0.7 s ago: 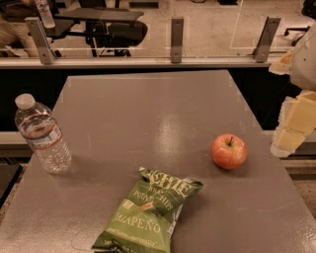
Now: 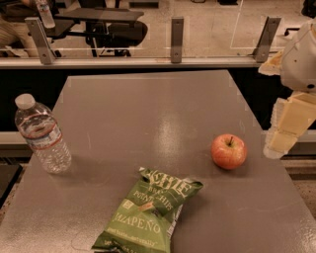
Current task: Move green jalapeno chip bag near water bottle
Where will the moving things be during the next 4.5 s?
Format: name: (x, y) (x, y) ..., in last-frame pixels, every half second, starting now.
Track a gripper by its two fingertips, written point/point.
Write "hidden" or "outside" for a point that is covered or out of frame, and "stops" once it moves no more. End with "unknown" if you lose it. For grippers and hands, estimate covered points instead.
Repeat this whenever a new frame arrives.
green jalapeno chip bag: (147, 215) (147, 215) (147, 215) (147, 215) (147, 215) (145, 217) (132, 212) (113, 204) (101, 190) (94, 176)
robot gripper: (270, 156)/(260, 71) (243, 185)/(219, 98) (217, 213)/(178, 125) (203, 224)/(162, 136) (187, 221)/(154, 151) (172, 206)/(154, 168) (150, 190)/(141, 171) (127, 176)/(122, 165) (117, 164)/(112, 153) (110, 152)/(106, 142)

